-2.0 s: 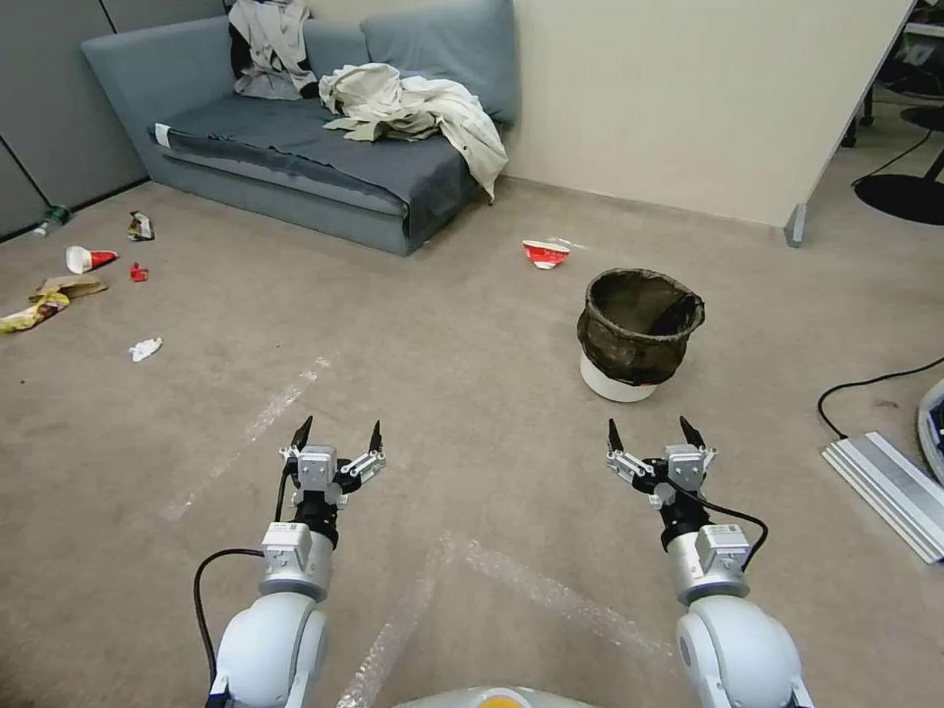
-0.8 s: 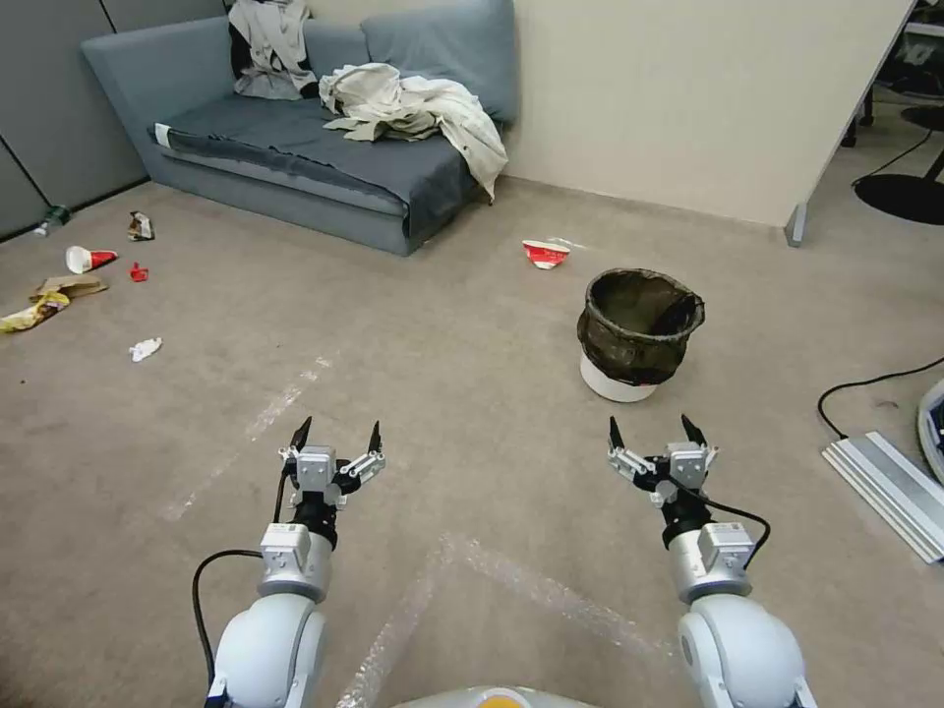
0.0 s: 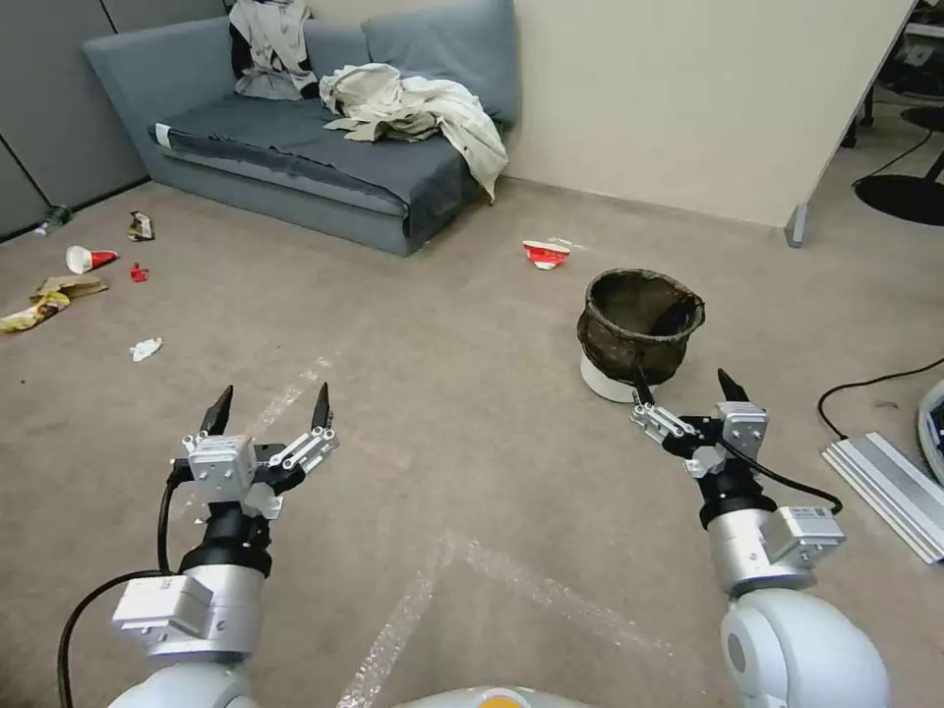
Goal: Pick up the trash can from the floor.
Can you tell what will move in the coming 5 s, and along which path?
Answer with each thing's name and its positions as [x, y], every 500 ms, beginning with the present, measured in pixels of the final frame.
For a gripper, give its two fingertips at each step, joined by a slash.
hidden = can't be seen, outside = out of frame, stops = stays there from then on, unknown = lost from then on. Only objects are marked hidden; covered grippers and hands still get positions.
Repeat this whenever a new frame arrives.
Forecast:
white trash can with black liner: [636, 333] [636, 333] [629, 332] [586, 325] [517, 317] [490, 317] [490, 327] [491, 343] [492, 368] [494, 396] [494, 423]

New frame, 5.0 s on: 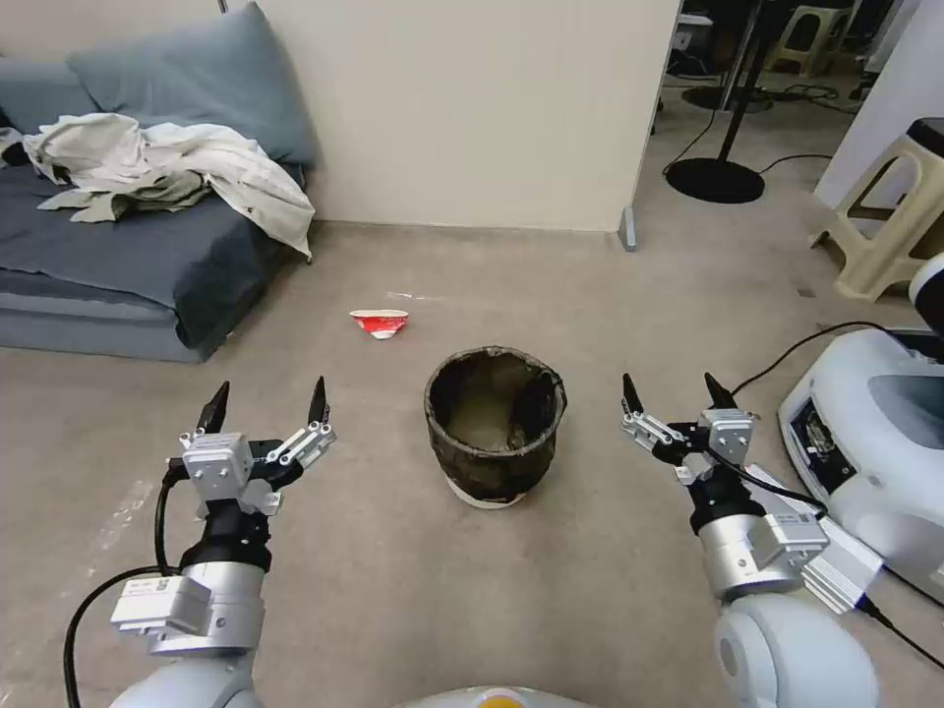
robot's left gripper: [230, 385]/[324, 378] [247, 371]/[336, 371] [280, 357]/[360, 364] [306, 373]/[377, 383] [358, 376]/[420, 384] [400, 383]/[459, 393] [417, 382]/[475, 385] [405, 384]/[460, 379] [396, 396]/[450, 390] [398, 404]/[451, 399] [417, 411]/[448, 408]
robot's right gripper: [708, 369]/[627, 371] [704, 373]/[625, 374] [695, 378]/[618, 381] [681, 382]/[607, 387] [668, 387]/[597, 392] [670, 390]/[598, 395] stops

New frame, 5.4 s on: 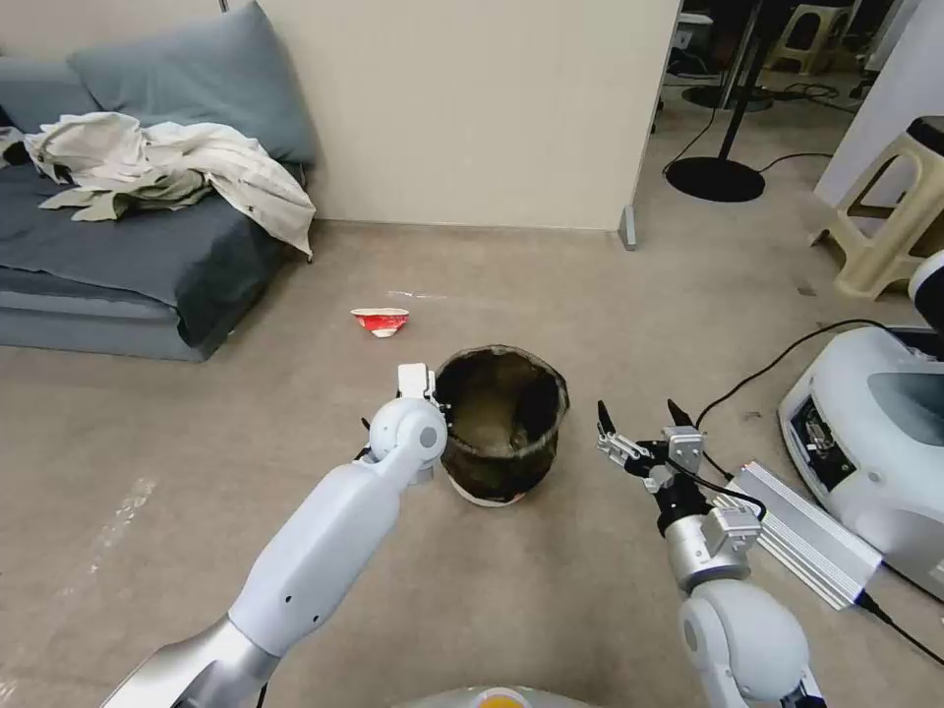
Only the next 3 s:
white trash can with black liner: [499, 423] [506, 429] [502, 426] [487, 391] [473, 392] [458, 393] [450, 394]
robot's left gripper: [432, 411]/[439, 411] [439, 414]/[442, 413] [442, 393]/[444, 393] [412, 354]/[415, 353] [387, 343]/[390, 342] [367, 353]/[370, 353] [367, 355]/[370, 354]
robot's right gripper: [669, 396]/[600, 398] [668, 394]/[601, 395] [678, 393]/[610, 393] [678, 387]/[610, 386] stops

